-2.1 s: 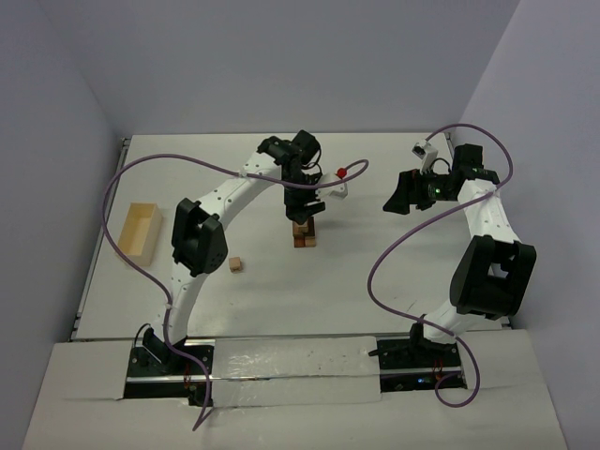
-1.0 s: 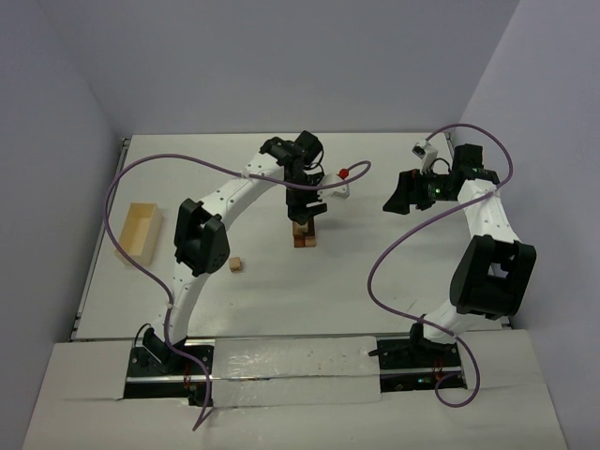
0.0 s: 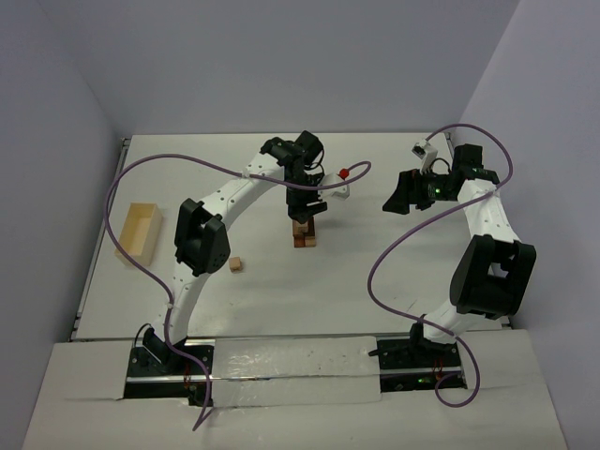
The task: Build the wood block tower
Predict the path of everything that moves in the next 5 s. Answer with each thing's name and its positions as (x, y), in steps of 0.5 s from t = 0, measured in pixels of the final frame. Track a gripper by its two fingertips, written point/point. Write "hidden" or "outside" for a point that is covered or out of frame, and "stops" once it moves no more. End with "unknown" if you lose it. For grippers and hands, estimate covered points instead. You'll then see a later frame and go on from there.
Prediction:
small wooden cube: (235, 264) (235, 264) (235, 264) (235, 264) (235, 264) (235, 264) (235, 264) (235, 264) (236, 259) (259, 224) (288, 197)
left gripper: (302, 223)/(325, 206) (302, 222)/(325, 206) (303, 223)/(326, 207) (301, 223)/(325, 208) (270, 231)/(289, 211) (234, 255)/(252, 230) (233, 264)/(252, 242) (234, 269)/(254, 248) (236, 261)/(254, 242) (259, 227)/(278, 209) (289, 200)/(309, 182)

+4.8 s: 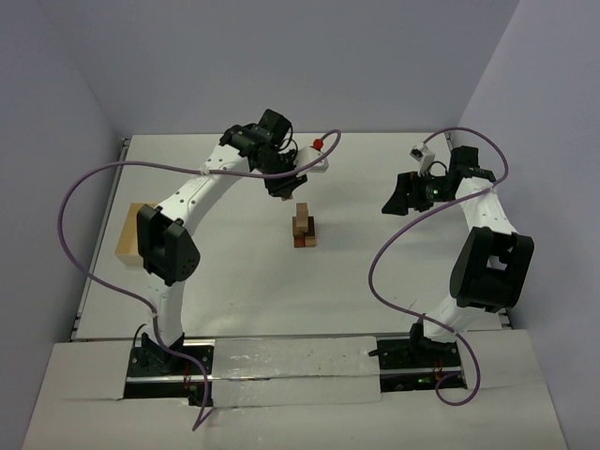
small wooden cube: (286, 194) (293, 203) (297, 207) (300, 208) (301, 209) (301, 209) (301, 210) (301, 210) hidden (301, 210) (301, 210)
left gripper: (286, 197)/(306, 179) (294, 206)/(316, 188) (298, 210)/(320, 192) (301, 212)/(324, 196) (301, 214)/(324, 197) (301, 214)/(325, 198) (302, 215)/(325, 200) (302, 216)/(326, 202) (302, 219)/(325, 206) (225, 182)/(241, 143) (202, 197)/(193, 163)
right gripper: (382, 212)/(405, 215) (382, 212)/(405, 215) (382, 212)/(405, 215) (381, 213)/(404, 216) (381, 213)/(404, 216) (381, 213)/(404, 216) (381, 213)/(404, 216) (381, 213)/(404, 216) (381, 214)/(404, 216) (363, 208)/(385, 209) (353, 211)/(371, 212)

